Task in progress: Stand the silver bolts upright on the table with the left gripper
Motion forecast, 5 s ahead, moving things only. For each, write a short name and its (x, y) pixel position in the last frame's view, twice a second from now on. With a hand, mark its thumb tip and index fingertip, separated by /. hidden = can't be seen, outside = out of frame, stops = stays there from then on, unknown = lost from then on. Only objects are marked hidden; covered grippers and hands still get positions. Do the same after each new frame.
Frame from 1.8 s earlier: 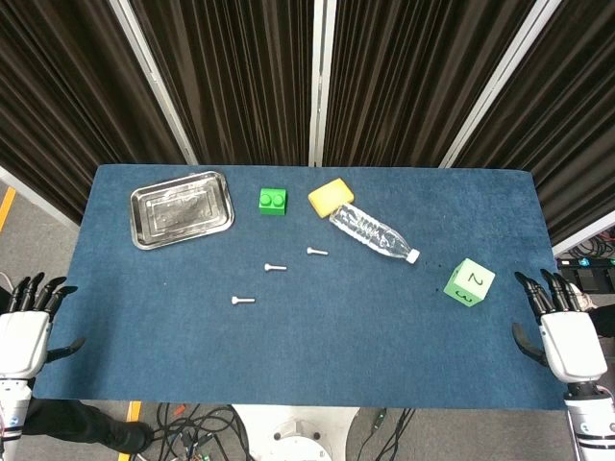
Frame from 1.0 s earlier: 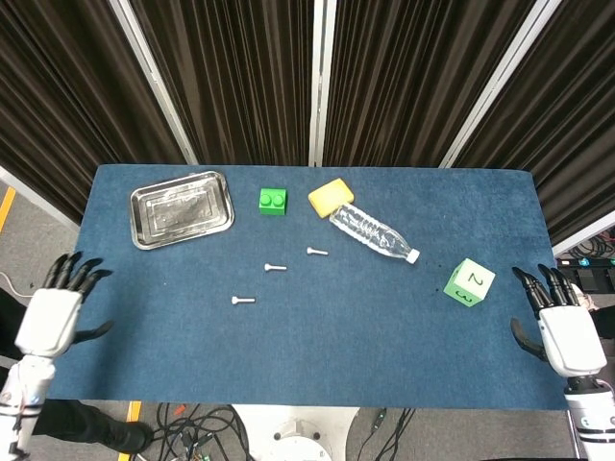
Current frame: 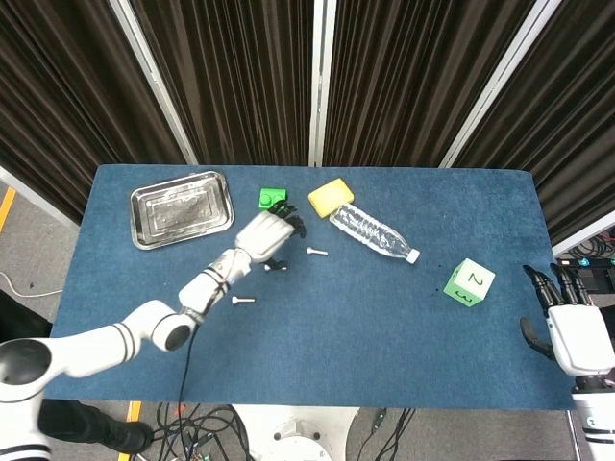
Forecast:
silver bolt: (317, 252) (317, 252) (317, 252) (318, 256) (317, 257) (318, 257) (320, 255) (316, 250) (310, 245) (306, 243) (304, 245)
left robot hand: (286, 264)/(304, 235) (308, 256)/(321, 238) (312, 257)/(323, 241) (318, 262)/(326, 251) (321, 263)/(327, 255) (323, 262)/(327, 254) (323, 259)/(327, 251) (319, 254)/(322, 246) (312, 250)/(314, 242) (306, 249)/(309, 240) (302, 248)/(305, 240)
right robot hand: (523, 318)/(524, 266) (529, 317)/(530, 264) (531, 316)/(534, 263) stops

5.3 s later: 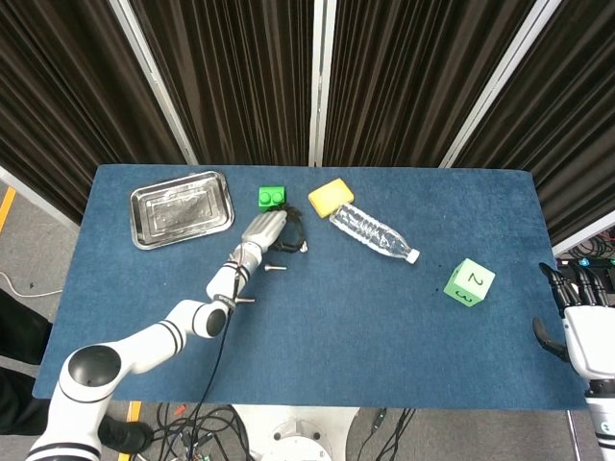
left robot hand: (300, 247)/(304, 239) (277, 246)/(282, 230) (280, 269)/(283, 255) (282, 272)/(283, 262) (283, 274)/(284, 264) (285, 269)/(287, 260) (281, 266)/(282, 257) (279, 266)/(279, 257) (269, 270)/(272, 262) (265, 275)/(269, 267) (263, 277)/(267, 267)

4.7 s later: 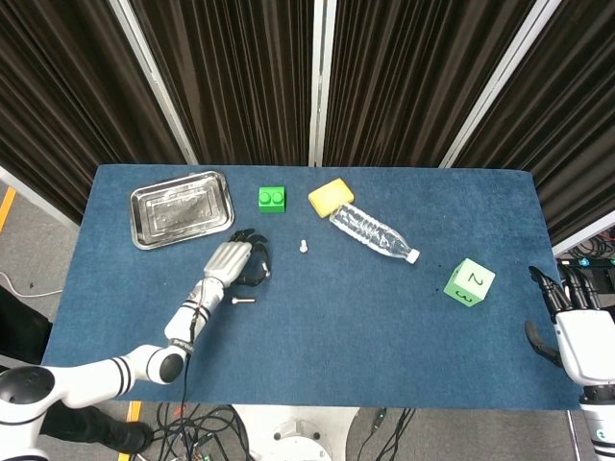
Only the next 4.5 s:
left robot hand: (264, 276)/(268, 267) (263, 278)/(266, 266) (251, 291)/(253, 276) (247, 303)/(249, 289) (249, 307)/(251, 297) (250, 304)/(253, 296) (248, 300)/(251, 292) (244, 302)/(248, 291) (177, 296)/(177, 273) (111, 289)/(108, 255)

